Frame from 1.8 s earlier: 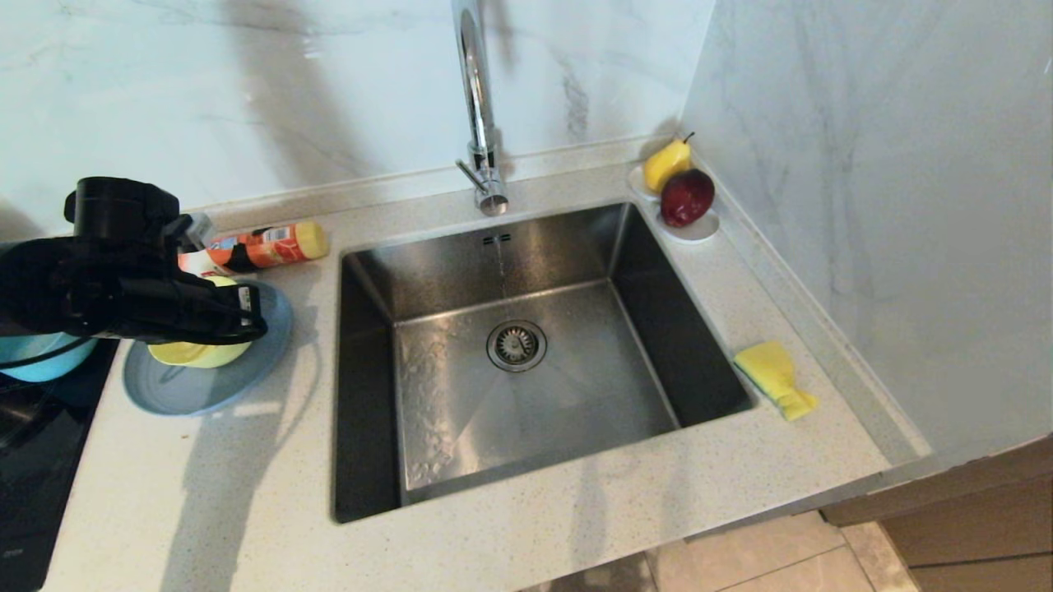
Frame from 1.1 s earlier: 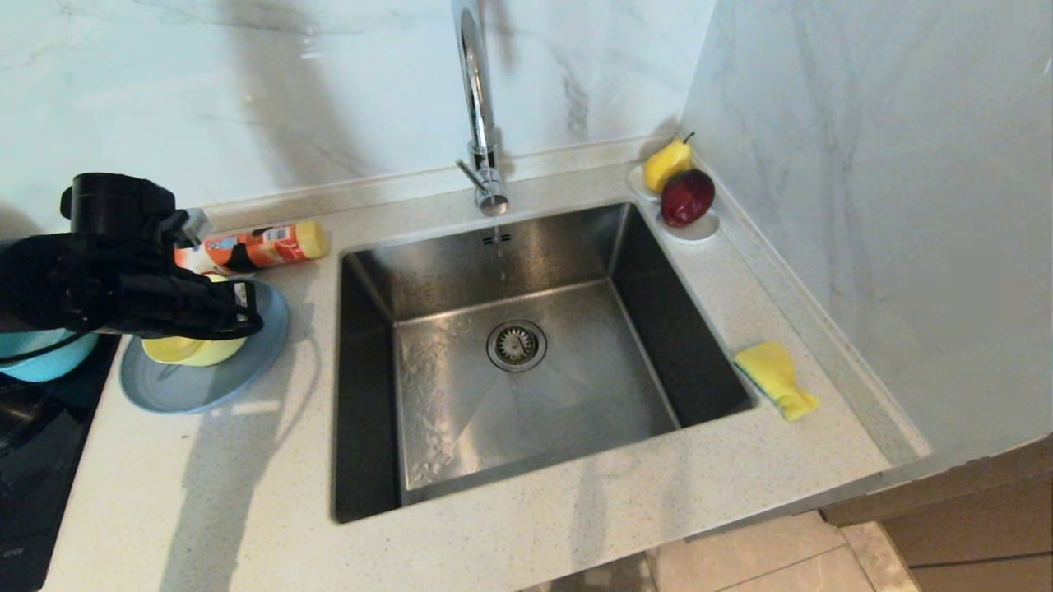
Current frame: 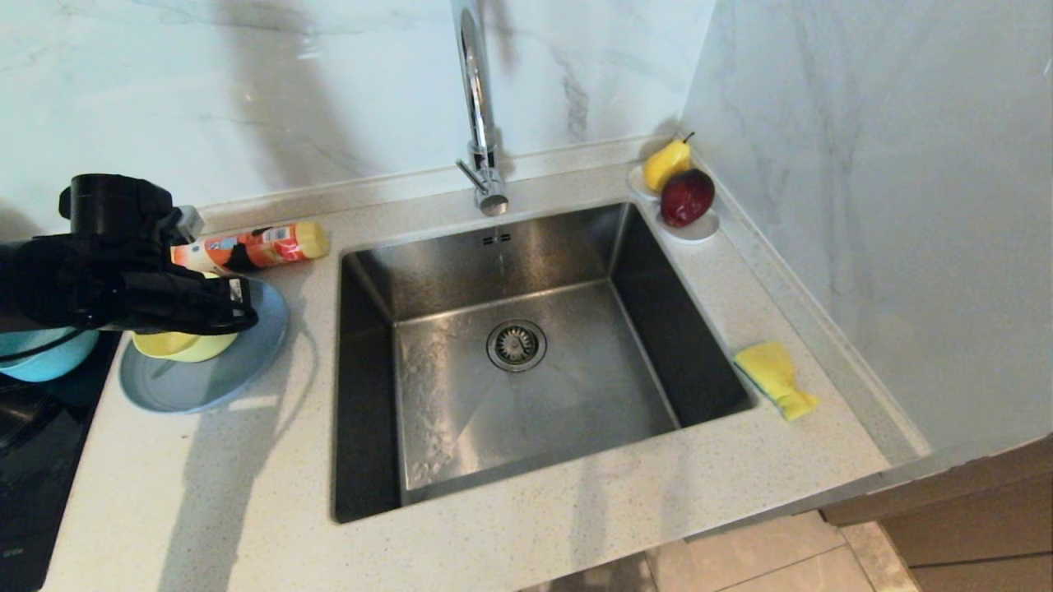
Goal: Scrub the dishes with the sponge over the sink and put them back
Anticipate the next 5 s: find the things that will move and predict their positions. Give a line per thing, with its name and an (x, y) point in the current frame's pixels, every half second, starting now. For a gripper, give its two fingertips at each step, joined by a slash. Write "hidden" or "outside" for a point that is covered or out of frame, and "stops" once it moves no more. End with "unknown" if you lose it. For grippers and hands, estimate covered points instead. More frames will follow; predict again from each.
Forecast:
robot's left gripper: (231, 310)/(232, 310) (204, 300)/(250, 293) (166, 253)/(213, 241) (62, 220)/(63, 220) (19, 239)/(20, 238) outside/(37, 261) (10, 317)/(83, 283) (23, 316)/(100, 278) (39, 334)/(116, 295) (61, 329)/(98, 309) (57, 301)/(58, 300)

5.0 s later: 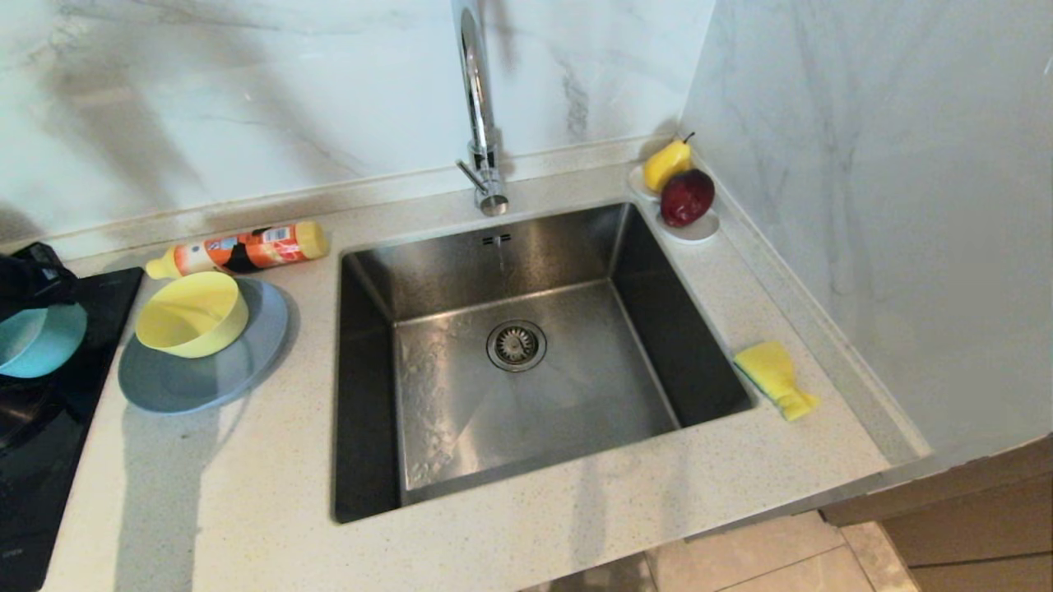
turquoise bowl: (33, 334) (32, 302) (87, 289) (138, 304) (154, 318) (161, 311) (167, 303) (175, 300) (181, 309) stops
robot's left gripper: (57, 301)/(58, 300) (44, 267)/(45, 266) (125, 248)/(126, 247) (176, 270)/(177, 269) (189, 291)/(190, 290) (197, 261)/(198, 261) (202, 263)/(203, 263) (206, 272)/(207, 272) (186, 277)/(224, 266) (146, 254)/(215, 231) (177, 209)/(179, 209)

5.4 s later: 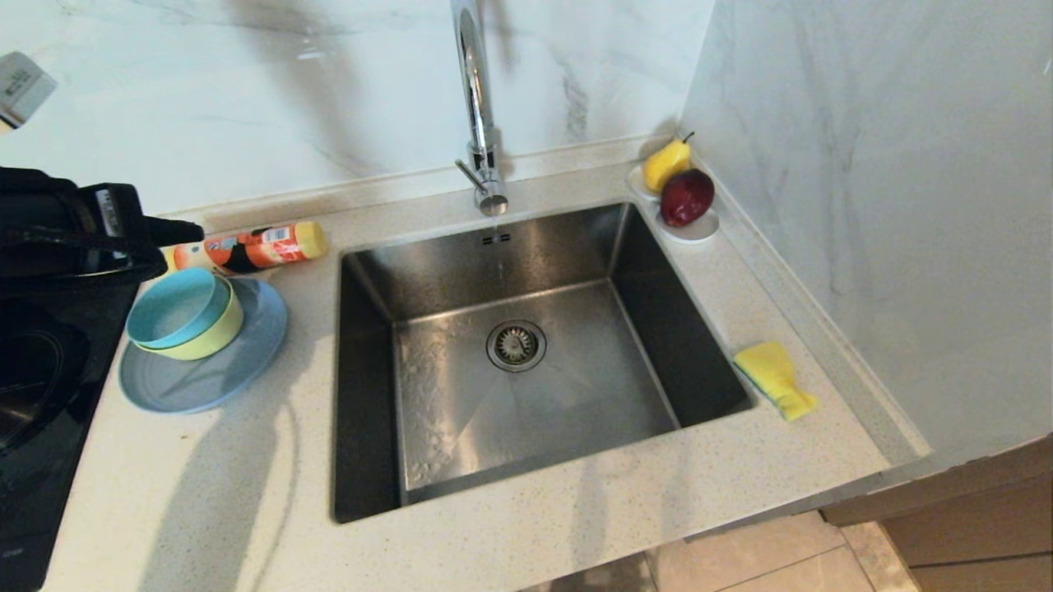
robot's left gripper: (189, 230)/(190, 230) (47, 371)/(48, 371) outside outside outside stops

